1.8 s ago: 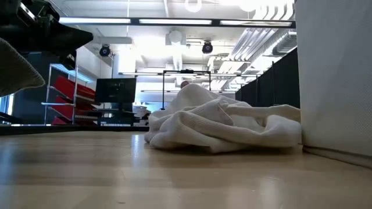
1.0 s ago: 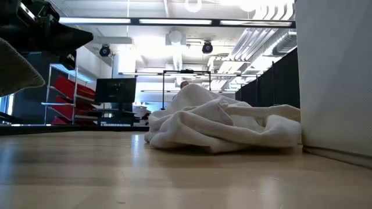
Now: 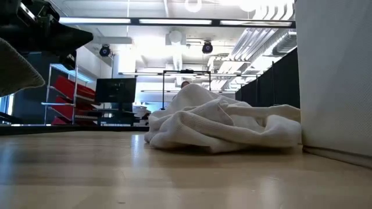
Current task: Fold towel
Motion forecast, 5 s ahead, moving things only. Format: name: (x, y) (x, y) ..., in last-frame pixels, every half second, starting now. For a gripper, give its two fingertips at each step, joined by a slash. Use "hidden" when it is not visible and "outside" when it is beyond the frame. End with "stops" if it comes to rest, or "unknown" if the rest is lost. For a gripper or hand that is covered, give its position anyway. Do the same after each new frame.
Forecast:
left gripper: (92, 37)/(73, 69) (90, 15)/(73, 55) outside outside outside outside outside outside outside outside outside

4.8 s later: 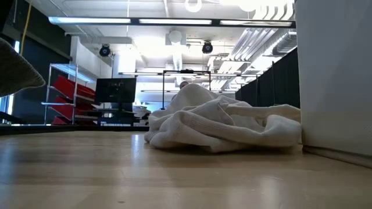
cream plaid towel: (221, 122) (221, 122) (221, 122) (221, 122) (221, 122) (221, 122) (221, 122) (218, 123) (156, 122) (111, 120) (108, 120)
beige fabric bin: (355, 73) (356, 70) (357, 68) (352, 74) (353, 74) (353, 74) (355, 74) (340, 69) (291, 44) (251, 26) (218, 49)

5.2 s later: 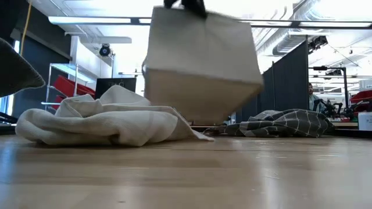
beige fabric bin: (201, 67) (186, 83) (184, 80) (182, 77) (181, 75) (178, 95) (174, 98) stops
left gripper: (205, 18)/(203, 17) (193, 53)/(194, 51) (188, 45)/(189, 43) (183, 37)/(184, 35) (178, 36)/(179, 34) (176, 68)/(177, 66) (171, 70)/(172, 68) (169, 69)/(172, 67) (168, 65)/(175, 59) (172, 33)/(177, 25) (175, 12)/(178, 2)

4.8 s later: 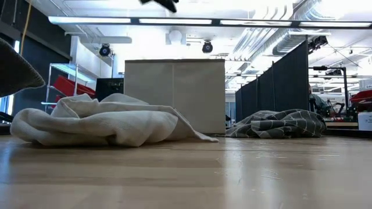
cream plaid towel: (106, 122) (106, 122) (106, 122) (106, 122) (106, 122) (107, 122) (148, 104) (222, 98) (282, 102) (287, 113) (290, 111)
left gripper: (175, 12)/(178, 2) outside outside outside outside outside outside outside (31, 51)/(17, 49) outside (197, 76)/(202, 69)
right gripper: outside outside outside (222, 76)/(227, 74) (191, 130)/(196, 127) (193, 136)/(196, 134) (231, 28)/(235, 27) outside outside outside outside

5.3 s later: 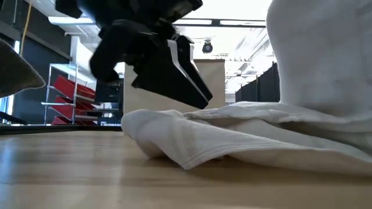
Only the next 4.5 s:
cream plaid towel: (294, 109) (293, 109) (293, 108) (264, 109) (221, 113) (182, 118) (180, 125) (180, 130) (182, 125) (183, 119)
left gripper: (204, 108)/(212, 98) (195, 118)/(202, 110) (200, 111)/(205, 106) outside outside (28, 87)/(30, 84) (29, 87)/(32, 84) (32, 87)/(36, 84) (38, 68)/(44, 65) (44, 50)/(51, 46)
right gripper: outside outside outside outside outside (332, 58)/(337, 58) (340, 88)/(345, 88) outside outside outside

